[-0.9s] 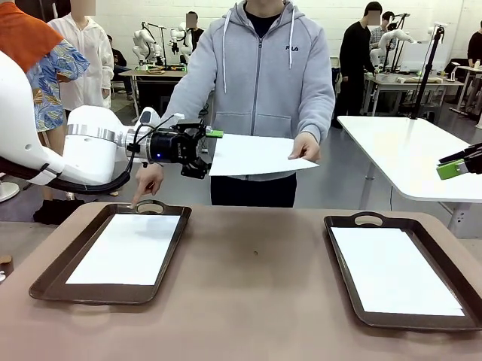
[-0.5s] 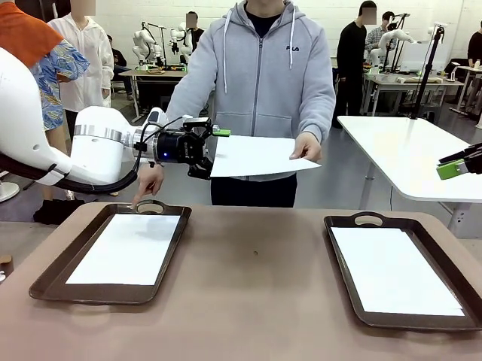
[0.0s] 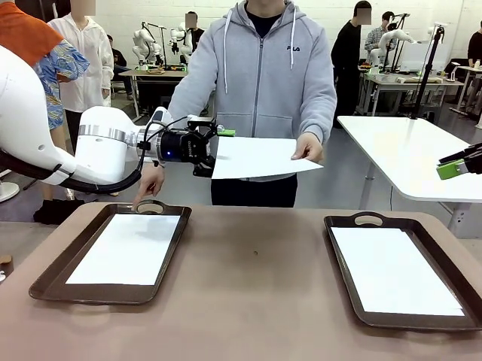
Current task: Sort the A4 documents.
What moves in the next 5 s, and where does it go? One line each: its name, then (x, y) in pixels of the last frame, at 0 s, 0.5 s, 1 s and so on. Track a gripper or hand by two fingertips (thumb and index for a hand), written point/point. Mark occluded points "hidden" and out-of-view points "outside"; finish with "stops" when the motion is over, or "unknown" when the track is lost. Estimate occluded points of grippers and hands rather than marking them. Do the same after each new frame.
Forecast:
white A4 sheet: (262, 157) (263, 158) (264, 159) (263, 161) (263, 161) (263, 162) (241, 173) (211, 185) (181, 197) (154, 208) (144, 217)
hand on the right: (291, 159)/(304, 162) (292, 159)/(305, 162) (293, 159)/(306, 162) (294, 158)/(306, 163) (295, 157)/(307, 162) (296, 158)/(307, 163) (286, 190)/(297, 195) (291, 194)/(300, 198) (295, 197)/(302, 202) stops
robot's left gripper: (237, 139)/(238, 165) (239, 148)/(239, 157) (237, 152)/(237, 154) (237, 153)/(237, 153) (236, 154)/(236, 154) (236, 154)/(236, 154) (236, 154)/(236, 154) (221, 134)/(221, 134) (179, 163)/(179, 163) (154, 182)/(153, 183) (137, 191)/(136, 191)

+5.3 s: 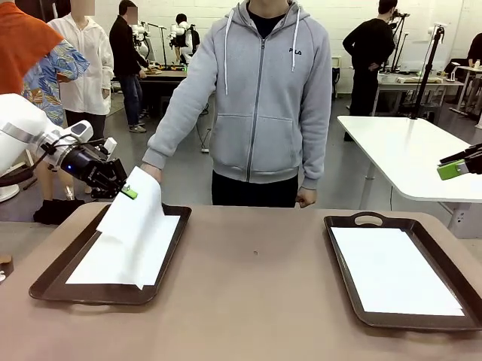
white A4 sheet: (137, 222) (145, 234) (131, 240) (131, 241) (131, 241) (129, 242) (125, 243) (125, 243) (123, 244) stops
hand on the left: (156, 190)/(136, 205) (155, 191)/(135, 202) (153, 193)/(134, 202) (152, 192)/(134, 202) (152, 191)/(134, 201) (152, 190)/(134, 200) (152, 189)/(133, 201) (151, 189)/(132, 201) (158, 183)/(145, 184) (209, 189)/(205, 188) (208, 197)/(203, 198)
robot's left gripper: (136, 199)/(136, 199) (133, 213)/(133, 214) (118, 221)/(118, 221) (121, 218)/(121, 218) (119, 222)/(119, 222) (116, 229)/(116, 230) (111, 230)/(111, 230) (113, 229)/(107, 230) (117, 227)/(98, 229) (118, 223)/(93, 226) (120, 222)/(95, 226)

